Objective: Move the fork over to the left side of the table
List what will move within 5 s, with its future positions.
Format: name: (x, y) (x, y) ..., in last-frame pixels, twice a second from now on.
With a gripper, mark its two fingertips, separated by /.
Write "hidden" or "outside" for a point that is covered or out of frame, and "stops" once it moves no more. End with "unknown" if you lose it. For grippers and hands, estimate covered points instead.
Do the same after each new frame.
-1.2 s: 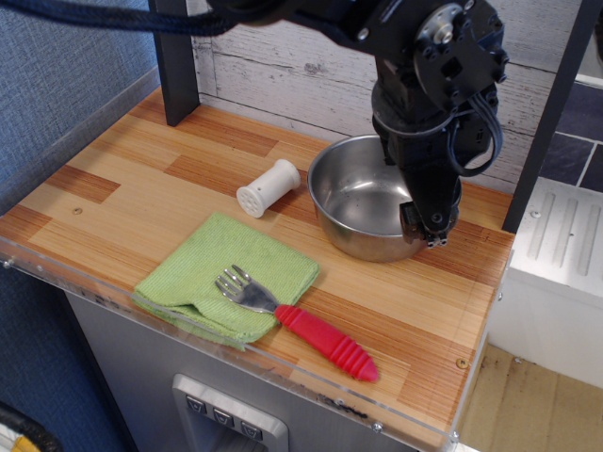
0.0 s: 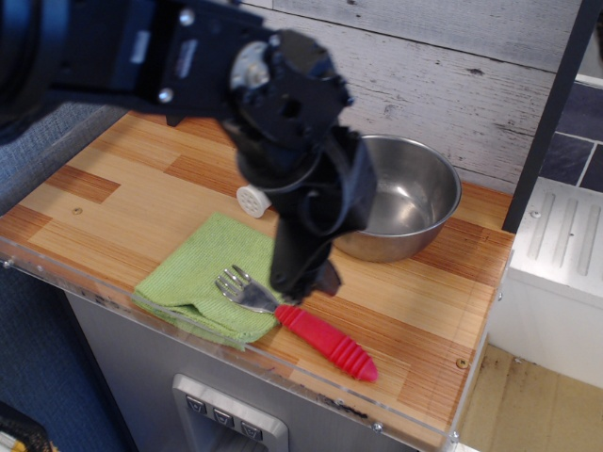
fork with red handle: (298, 322) (298, 322) (298, 322) (298, 322) (308, 311) (310, 306) (314, 276) (321, 238) (309, 198) (267, 166) (222, 168)
green folded cloth: (226, 279) (226, 279) (226, 279) (226, 279) (239, 271) (239, 272) stops
black robot gripper: (291, 297)/(326, 247) (290, 325)/(323, 273) (288, 354)/(321, 300) (307, 363)/(336, 310) (324, 350)/(350, 302) (329, 343)/(347, 310) (336, 308)/(349, 280) (346, 265)/(353, 238) (334, 220)/(335, 194) (292, 181)/(281, 156) (259, 167)/(236, 145)

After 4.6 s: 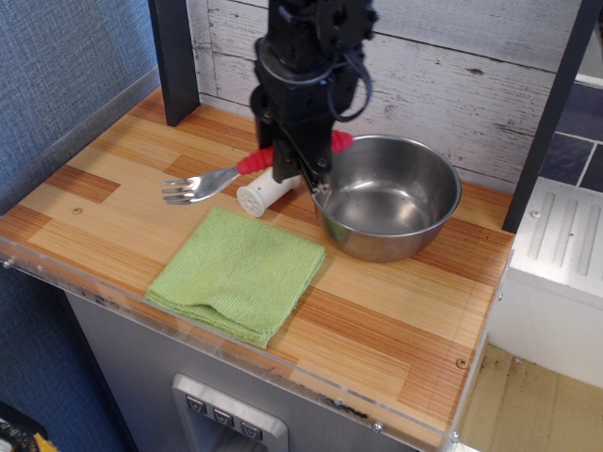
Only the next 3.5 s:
fork with red handle: (257, 168) (217, 167) (188, 165) (168, 176) (162, 176) stops
black robot gripper: (285, 179)/(269, 154) (253, 166)/(230, 145) (224, 162)/(198, 144) (199, 172)/(174, 156) (194, 174)/(157, 151) (197, 174)/(151, 147) (197, 159)/(146, 131) (190, 142)/(138, 112)

